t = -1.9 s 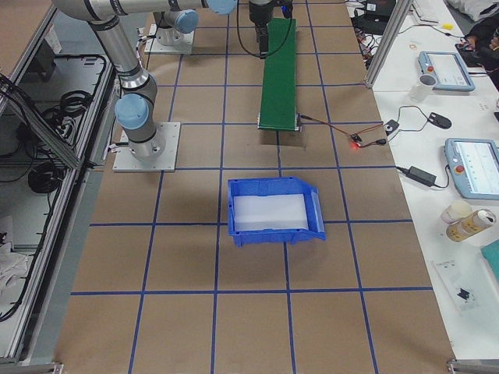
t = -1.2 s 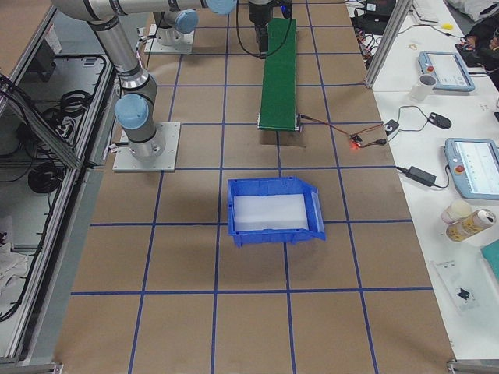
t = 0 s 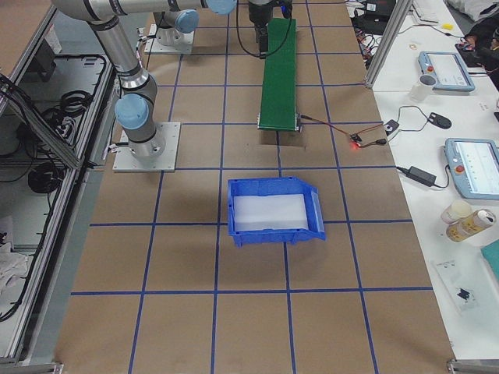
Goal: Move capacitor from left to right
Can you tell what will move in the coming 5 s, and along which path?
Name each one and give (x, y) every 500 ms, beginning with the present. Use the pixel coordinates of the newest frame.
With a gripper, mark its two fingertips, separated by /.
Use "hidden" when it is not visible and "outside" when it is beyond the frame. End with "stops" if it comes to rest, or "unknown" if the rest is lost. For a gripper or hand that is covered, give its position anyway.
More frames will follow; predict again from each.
left gripper: (263, 59)/(263, 56) (263, 59)/(263, 56) (262, 60)/(262, 57) (262, 60)/(262, 57) (262, 61)/(262, 58) (262, 61)/(262, 58) (262, 61)/(262, 58) (262, 61)/(262, 58) (262, 61)/(262, 58) (262, 61)/(262, 58) (268, 68)/(268, 65)
right gripper: outside outside outside outside outside outside (280, 17)/(280, 13) (281, 21)/(281, 18) (282, 24)/(282, 21) (283, 26)/(283, 23) outside

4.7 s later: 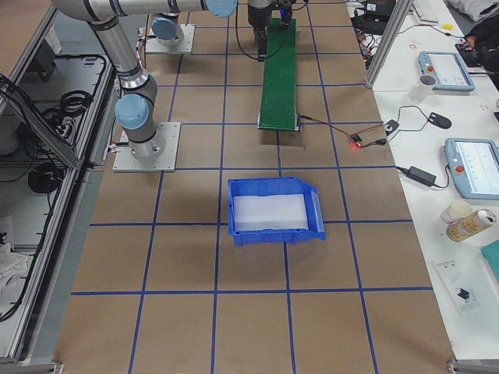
small dark cylindrical capacitor: (282, 26) hidden hidden hidden hidden (283, 108) stops
left gripper: (262, 62)/(262, 58) (272, 72)/(272, 69) (283, 83)/(283, 79) (287, 92)/(287, 88) (286, 100)/(286, 96) (286, 108)/(286, 104) (284, 110)/(284, 106) stops

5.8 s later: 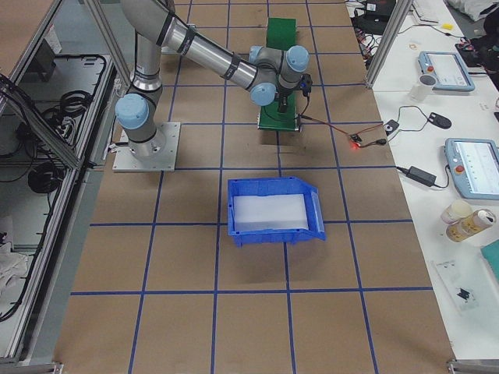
small dark cylindrical capacitor: (282, 109) (282, 109) (282, 108) (284, 105) (285, 133) (286, 162) (286, 189) (280, 206) (275, 221) (276, 224) (277, 227)
left gripper: (282, 112)/(282, 108) (282, 111)/(282, 107) (282, 110)/(282, 107) (284, 106)/(284, 103) (285, 135)/(285, 132) (285, 164)/(285, 160) (286, 191)/(286, 187) (280, 208)/(279, 204) (275, 220)/(273, 216) (276, 191)/(275, 187) (277, 162)/(277, 158)

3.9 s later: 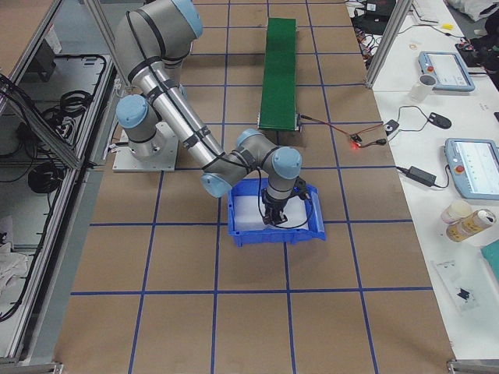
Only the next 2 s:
left gripper: (274, 223)/(273, 219) (276, 194)/(275, 190) (277, 165)/(276, 161) (271, 121)/(271, 116) (264, 74)/(264, 70)

